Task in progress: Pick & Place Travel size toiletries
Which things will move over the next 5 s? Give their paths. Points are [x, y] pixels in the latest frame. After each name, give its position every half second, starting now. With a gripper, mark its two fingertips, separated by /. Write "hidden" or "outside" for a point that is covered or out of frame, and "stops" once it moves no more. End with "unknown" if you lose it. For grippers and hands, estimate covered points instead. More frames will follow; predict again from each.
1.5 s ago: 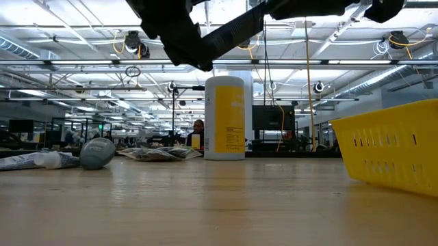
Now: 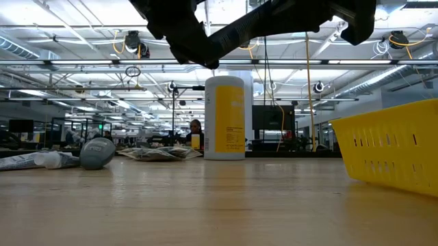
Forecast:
black tube: [241, 31] [249, 35] [306, 33] hidden hidden hidden hidden hidden hidden hidden hidden
robot's left gripper: [217, 64]/[214, 55] [219, 69]/[213, 53] [209, 57]/[207, 43] [210, 57]/[208, 44] [209, 58]/[209, 44] [209, 58]/[208, 45] [206, 61]/[205, 48] [205, 62]/[204, 49] [144, 98]/[151, 95] [78, 116]/[84, 122] [54, 136]/[58, 146]
robot's right gripper: [251, 46]/[251, 46] [258, 53]/[258, 53] [328, 41]/[328, 41] outside outside outside outside outside outside [431, 52]/[405, 60] [394, 62]/[375, 68]

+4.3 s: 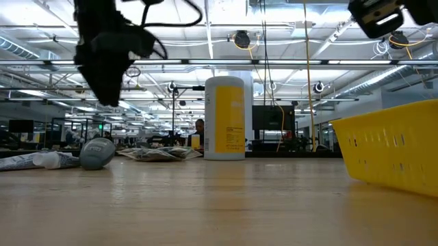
white and purple tube: [25, 159] [25, 159] [25, 159] [24, 159] [22, 159] [22, 159] [21, 159] [20, 159] [20, 159] [44, 136] [106, 81]
robot's left gripper: [103, 108]/[112, 110] [61, 126]/[66, 135] [59, 152]/[62, 159] [59, 156]/[60, 158] [60, 156]/[61, 157] [53, 155]/[55, 159] [37, 152]/[34, 160] [34, 166]/[29, 172] [36, 169]/[34, 172] [61, 151]/[61, 152] [134, 89]/[134, 85]
robot's right gripper: outside/[437, 48] [400, 61]/[380, 67] [394, 63]/[375, 68] [394, 63]/[375, 68] [394, 62]/[375, 68] [394, 62]/[375, 68] [394, 62]/[375, 68] [392, 59]/[373, 65] [392, 60]/[373, 65] [392, 60]/[373, 65] [349, 79]/[336, 82]

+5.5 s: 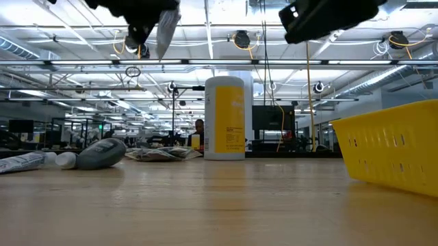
white and purple tube: [168, 26] hidden hidden hidden hidden hidden hidden hidden [305, 1] [360, 23] [405, 64]
robot's left gripper: [181, 11]/[179, 4] outside outside outside outside outside outside outside outside outside outside
robot's right gripper: [292, 50]/[284, 53] outside/[254, 5] outside outside outside outside outside outside [289, 20]/[289, 20] [387, 56]/[387, 56] outside

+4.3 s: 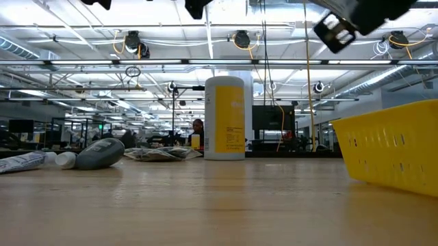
white and purple tube: [333, 4] [400, 51] [413, 84] hidden hidden hidden hidden hidden hidden hidden hidden
robot's left gripper: outside outside outside [236, 5]/outside [229, 33]/[231, 8] [183, 97]/[196, 76] [129, 124]/[149, 109] [68, 137]/[93, 132] [36, 136]/[63, 138] [26, 149]/[52, 153] [36, 150]/[63, 153]
robot's right gripper: [344, 38]/[344, 38] outside outside outside outside [393, 89]/[374, 98] [370, 94]/[354, 101] stops

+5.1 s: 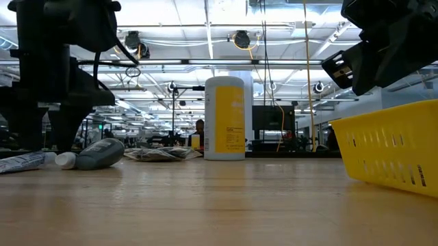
white toothpaste tube: [23, 162] [23, 162] [21, 162] [47, 142] [115, 95] [193, 37] [235, 2] hidden hidden hidden hidden
robot's left gripper: [34, 153]/[61, 156] [35, 161]/[59, 165] [46, 162]/[50, 163] [58, 147]/[61, 148] [135, 91]/[137, 90] [226, 25]/[228, 22] outside outside outside stops
robot's right gripper: [368, 95]/[351, 101] [368, 95]/[351, 101] [368, 95]/[351, 101] [368, 95]/[351, 101] [354, 96]/[340, 100] [336, 70]/[322, 75] [311, 28]/[299, 34] [301, 2]/[286, 11] outside/[279, 5] outside/[280, 2] outside/[284, 1]

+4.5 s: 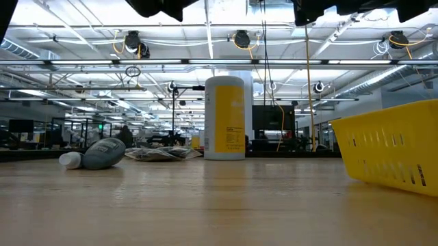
white toothpaste tube: hidden hidden hidden hidden hidden [361, 16] [392, 55] [409, 80] hidden hidden hidden
robot's left gripper: outside outside outside outside [255, 27]/[254, 8] [234, 61]/[237, 44] [227, 67]/[231, 51] [226, 68]/[230, 53] [225, 69]/[229, 54] [225, 70]/[230, 54] [178, 102]/[189, 94]
robot's right gripper: outside/[280, 2] outside/[284, 1] [288, 7]/[288, 7] [297, 24]/[297, 24] [336, 42]/[336, 42] [393, 56]/[393, 56] [436, 93]/[436, 93] outside outside outside [395, 79]/[373, 89]

